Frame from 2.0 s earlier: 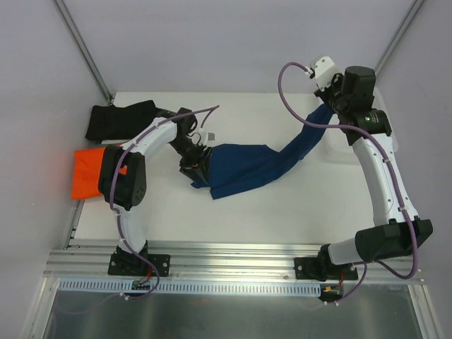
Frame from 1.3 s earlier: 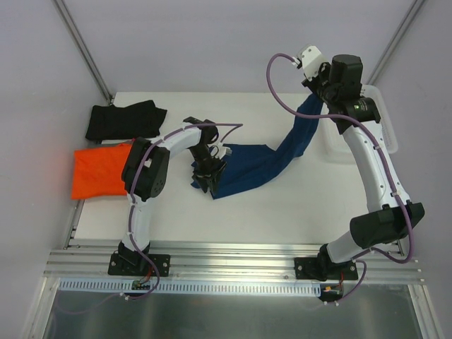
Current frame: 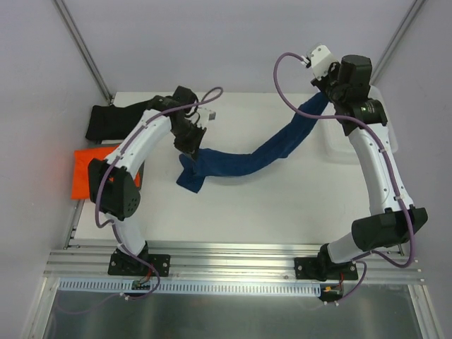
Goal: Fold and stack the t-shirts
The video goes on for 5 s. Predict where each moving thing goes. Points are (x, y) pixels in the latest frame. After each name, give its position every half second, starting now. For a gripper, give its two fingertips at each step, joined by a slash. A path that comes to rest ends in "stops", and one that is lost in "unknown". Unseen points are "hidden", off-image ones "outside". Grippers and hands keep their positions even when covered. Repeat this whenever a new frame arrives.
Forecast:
navy blue t-shirt: (254, 150) (236, 139) (261, 152) (280, 165) (283, 166) (284, 168) stops
robot's left gripper: (196, 160)/(197, 160) (186, 133)/(187, 134) (181, 156)/(188, 162) (201, 160)/(205, 162) (232, 188)/(237, 197) (253, 188)/(257, 199) (263, 198)/(266, 211) (271, 195)/(274, 212) (278, 211)/(280, 224) (279, 215)/(281, 227) (275, 203)/(278, 214)
robot's right gripper: (332, 79)/(332, 79) (348, 73)/(348, 73) (357, 80)/(357, 80) (355, 78)/(355, 78) (346, 93)/(346, 93) (349, 100)/(349, 100) (348, 102)/(348, 102) (348, 98)/(348, 98) (350, 91)/(350, 91) stops

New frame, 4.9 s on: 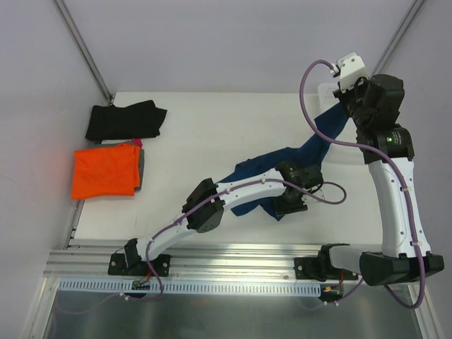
navy blue t-shirt: (287, 167) (287, 167) (287, 167) (287, 167) (287, 167) (287, 167) (287, 167) (287, 167) (286, 162) (283, 142) (276, 130)
robot's left gripper: (276, 204)/(279, 215) (275, 206)/(278, 216) (275, 209)/(278, 219) (278, 217)/(279, 220) (275, 211)/(277, 220) (275, 212)/(277, 220) (276, 209)/(278, 216) (277, 214)/(277, 214) (267, 187)/(267, 187) (232, 118)/(232, 118) (182, 72)/(182, 73)
robot's right gripper: (352, 91)/(352, 91) (352, 91)/(352, 91) (351, 91)/(351, 91) (350, 91)/(350, 91) (350, 91)/(350, 91) (351, 91)/(351, 91) (350, 91)/(350, 91) (348, 94)/(348, 94) (355, 90)/(355, 90) (383, 67)/(383, 67) (419, 56)/(419, 56)

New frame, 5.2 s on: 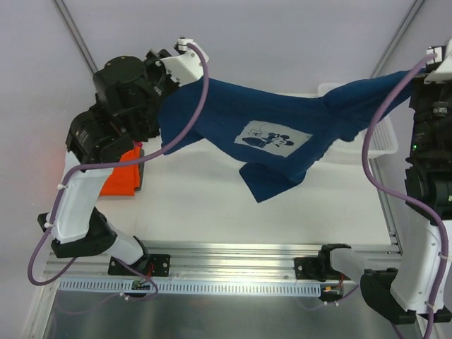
navy blue t-shirt: (273, 126) (291, 155) (238, 167) (266, 153) (275, 147) (287, 157) (288, 170) (290, 166) (307, 148) (293, 165) (260, 183)
robot's left gripper: (151, 59)/(152, 60) (137, 66)/(138, 66) (151, 47)/(152, 47) (169, 78)/(170, 78) (175, 93)/(176, 93) (154, 108)/(155, 108) (146, 89)/(147, 90) (147, 83)/(148, 83) (138, 103)/(139, 103) (137, 78)/(138, 79) (174, 118)/(174, 118)
robot's right gripper: (441, 60)/(441, 60) outside (372, 109)/(372, 109) (371, 94)/(371, 94) (362, 104)/(362, 104) (423, 103)/(423, 103) outside (420, 46)/(420, 46) outside outside (334, 84)/(334, 84)

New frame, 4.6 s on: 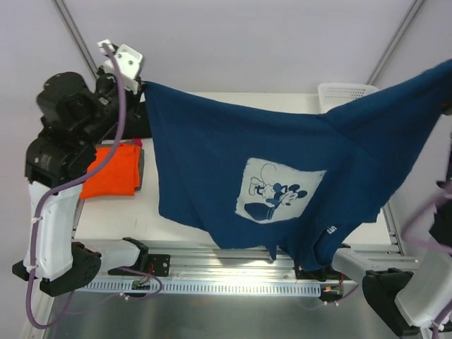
navy blue t-shirt: (286, 169) (250, 188) (249, 173) (240, 157) (239, 145) (251, 111) (251, 115) (251, 121) (251, 126) (232, 90) (244, 105)
robot's left gripper: (145, 81)/(146, 82) (177, 124)/(177, 125) (180, 118)/(181, 118) (177, 100)/(178, 100) (171, 93)/(171, 93) (149, 69)/(150, 70) (154, 86)/(155, 87) (164, 91)/(165, 91) (183, 90)/(184, 90) (121, 74)/(122, 74) (147, 86)/(147, 86)
robot's right gripper: outside (323, 92)/(323, 92) (307, 77)/(307, 77) (296, 69)/(296, 69) (299, 59)/(299, 59) (358, 45)/(358, 45) outside (370, 53)/(370, 53) (321, 51)/(321, 51) (357, 120)/(357, 120) (355, 65)/(355, 65)

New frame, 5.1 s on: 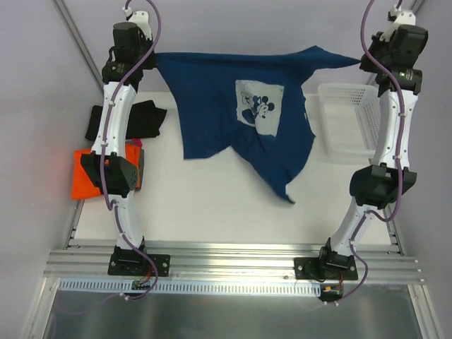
navy blue t-shirt: (248, 109) (261, 115) (245, 174) (251, 161) (239, 159) (236, 156) (235, 153) (235, 154) (261, 128) (278, 132) (276, 130)
robot's left gripper: (150, 56)/(150, 56) (144, 94)/(144, 94) (131, 86)/(132, 86) (172, 92)/(173, 93) (176, 101)/(177, 101) (170, 87)/(171, 87) (162, 94)/(163, 94) (164, 95)/(164, 95) (155, 72)/(156, 73) (134, 77)/(135, 78) (137, 57)/(138, 57)
robot's right gripper: (364, 57)/(364, 57) (369, 98)/(369, 98) (402, 103)/(402, 103) (341, 74)/(341, 74) (300, 92)/(300, 92) (309, 79)/(309, 79) (322, 85)/(322, 85) (321, 85)/(321, 85) (370, 60)/(370, 60) (451, 101)/(451, 101) outside

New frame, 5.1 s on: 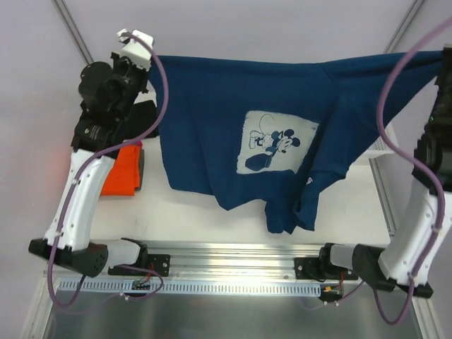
navy blue t-shirt: (274, 127) (262, 132) (260, 132) (262, 160) (260, 167) stops
robot's left gripper: (141, 57)/(141, 57) (172, 78)/(173, 78) (158, 101)/(159, 101) (154, 141)/(177, 149) (195, 190)/(201, 187) (193, 203)/(199, 202) (201, 198)/(205, 196) (199, 203)/(205, 204) (211, 199)/(216, 202) (214, 196)/(218, 199) (210, 199)/(214, 202)
robot's right gripper: outside (384, 62)/(384, 62) (371, 92)/(371, 92) (358, 131)/(358, 131) (343, 148)/(343, 148) (333, 132)/(333, 132) (326, 124)/(326, 124) (327, 121)/(327, 121) stops

